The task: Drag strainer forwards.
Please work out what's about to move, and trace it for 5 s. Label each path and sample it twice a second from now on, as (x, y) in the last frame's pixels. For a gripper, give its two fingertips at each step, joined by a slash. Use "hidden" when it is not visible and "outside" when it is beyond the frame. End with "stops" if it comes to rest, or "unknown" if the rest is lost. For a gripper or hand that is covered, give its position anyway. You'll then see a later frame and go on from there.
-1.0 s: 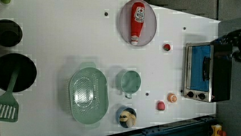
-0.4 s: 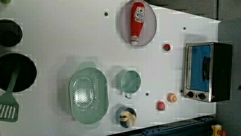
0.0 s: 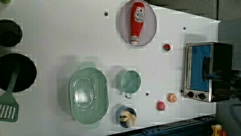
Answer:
green oval strainer: (89, 96) (89, 96) (89, 96) (89, 96) (89, 96) (89, 93) (89, 83) (91, 70) (93, 55) (93, 42) (93, 34)
black robot gripper: (205, 76)/(214, 95) (148, 85)/(166, 98) (120, 78)/(135, 94) (105, 76)/(115, 94) (90, 75)/(96, 94) (87, 70)/(92, 90) (89, 63)/(93, 81) (89, 48)/(91, 67) (87, 32)/(89, 52) (86, 20)/(86, 40) (87, 12)/(86, 32)

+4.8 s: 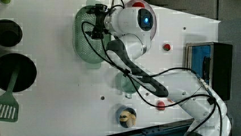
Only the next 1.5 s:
black robot gripper: (86, 12)/(85, 32) (89, 12)/(88, 32) (95, 14)/(96, 34) (113, 8)/(116, 31)

